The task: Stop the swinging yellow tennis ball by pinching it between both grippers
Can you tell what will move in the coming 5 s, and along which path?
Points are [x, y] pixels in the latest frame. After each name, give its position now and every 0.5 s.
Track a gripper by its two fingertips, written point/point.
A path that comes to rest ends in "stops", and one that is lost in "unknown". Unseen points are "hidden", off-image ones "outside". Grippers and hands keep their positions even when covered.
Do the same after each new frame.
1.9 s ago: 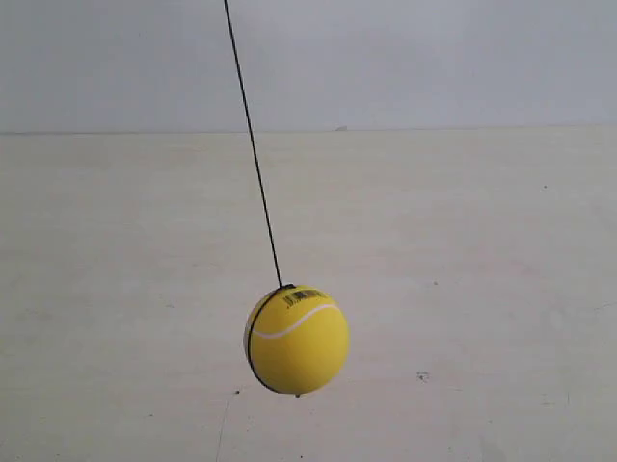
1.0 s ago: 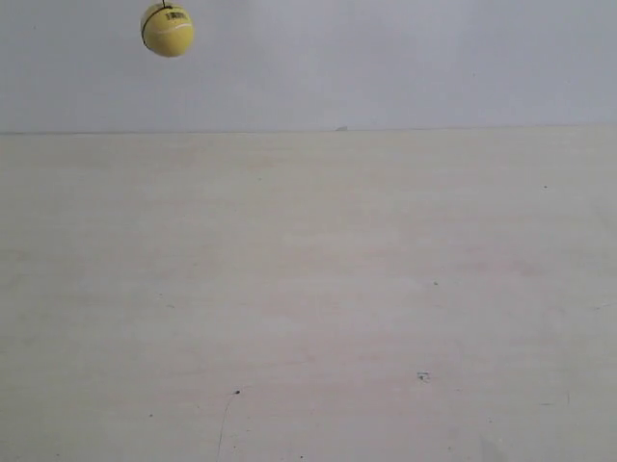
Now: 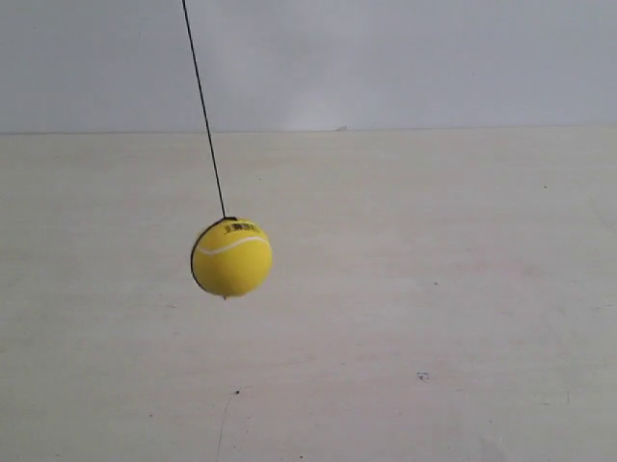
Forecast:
yellow tennis ball: [231, 257] [191, 107] [253, 283] [197, 135] [194, 120] [236, 239] [199, 138] [206, 150] [228, 204] [263, 212] [201, 152]
robot's left gripper: outside outside [133, 155]/[135, 158] [187, 175]/[189, 178] [194, 196]/[195, 199] [178, 175]/[180, 178] [190, 174]/[192, 176] [193, 178]/[195, 181] [189, 168]/[191, 171] [230, 199]/[231, 202] [229, 201]/[231, 204]
robot's right gripper: outside outside [428, 228]/[428, 228] [399, 234]/[399, 234] [405, 200]/[405, 200] [391, 228]/[391, 228] [292, 247]/[292, 247] [268, 273]/[268, 273] [268, 272]/[268, 272] [266, 269]/[266, 269] [266, 267]/[266, 267]

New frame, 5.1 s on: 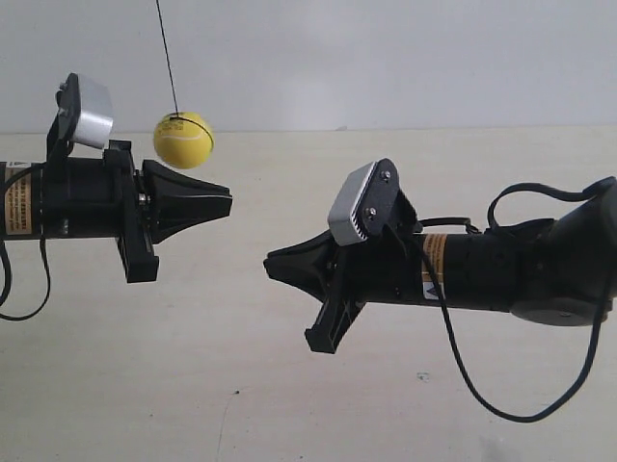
yellow tennis ball: [183, 140] [177, 184] [238, 172] [240, 166] [191, 201] [181, 228] [225, 225] [195, 244] [185, 255] [216, 233] [219, 224]
robot's left gripper: [229, 201]/[231, 204] [210, 194]/[212, 197] [202, 180]/[203, 183] [201, 188]/[203, 191] [196, 187]/[198, 190] [196, 187]/[198, 190] [201, 187]/[203, 190] [180, 194]/[182, 197] [177, 216]/[180, 218] [186, 217]/[188, 220] [187, 226]/[189, 229]
robot's right gripper: [267, 265]/[267, 265] [276, 254]/[276, 254] [275, 224]/[275, 224] [269, 208]/[269, 208] [266, 190]/[266, 190] [266, 190]/[266, 190] [266, 190]/[266, 190] [267, 191]/[267, 191] [272, 198]/[272, 198] [277, 205]/[277, 205] [273, 223]/[273, 223]

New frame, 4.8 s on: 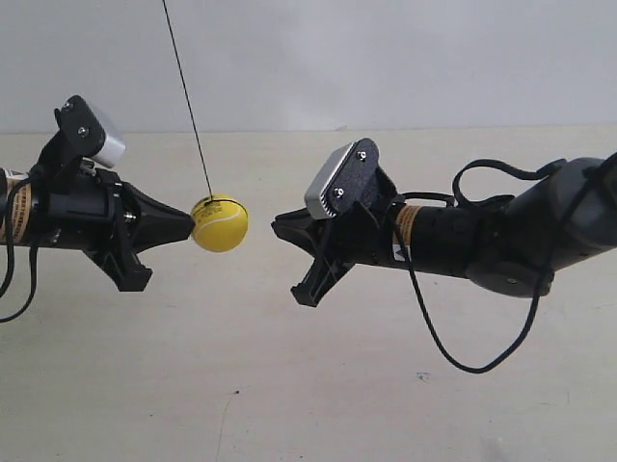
yellow tennis ball: [219, 222] [219, 227] [223, 240] [222, 246] [224, 248] [226, 251] [226, 249] [207, 236] [188, 238] [204, 238] [207, 233]
robot's left gripper: [187, 225]/[189, 228] [187, 226]/[189, 229] [188, 226]/[190, 229] [191, 226]/[193, 228] [196, 235]/[198, 237] [196, 235]/[198, 238] [194, 235]/[196, 238] [175, 236]/[177, 239] [135, 226]/[138, 228] [152, 220]/[154, 222] [167, 222]/[169, 225]
robot's right gripper: [276, 226]/[276, 226] [263, 218]/[263, 218] [252, 220]/[252, 220] [250, 227]/[250, 227] [250, 228]/[250, 228] [250, 228]/[250, 228] [261, 231]/[261, 231] [272, 232]/[272, 232] [336, 202]/[336, 202] [312, 213]/[312, 213] [293, 222]/[293, 222]

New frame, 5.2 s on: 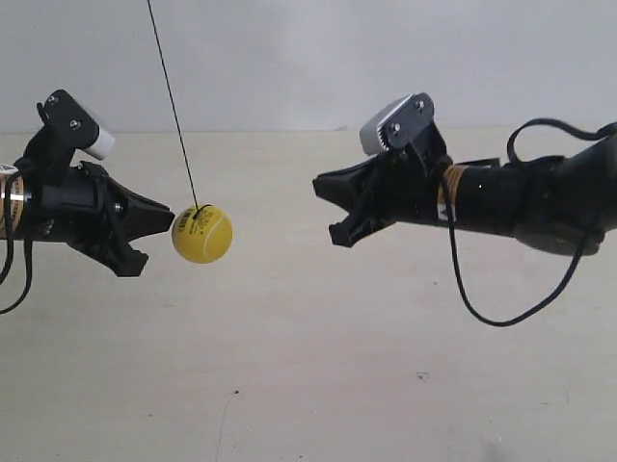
yellow tennis ball: [202, 234] [197, 235] [208, 234] [208, 240] [204, 241] [213, 240] [209, 249] [200, 245] [208, 239] [199, 242] [199, 249]
robot's left gripper: [167, 218]/[169, 220] [98, 116]/[102, 119] outside outside stops
robot's right gripper: [318, 184]/[318, 184] [402, 50]/[402, 50] outside outside outside outside outside outside outside outside outside

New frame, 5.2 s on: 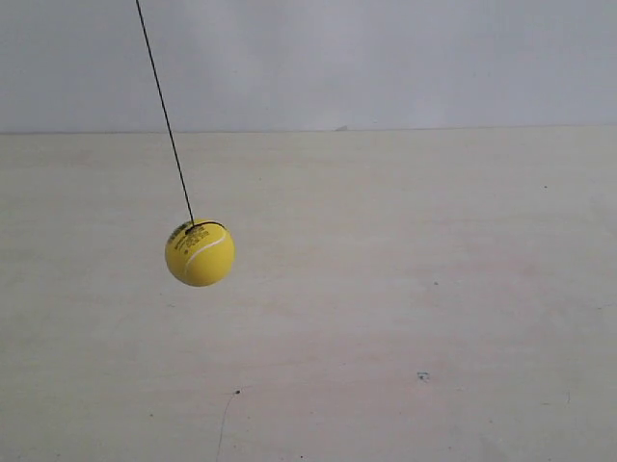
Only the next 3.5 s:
yellow tennis ball: [200, 252] [174, 215] [165, 230] [161, 220] [157, 210] [159, 228] [190, 248] [166, 218]

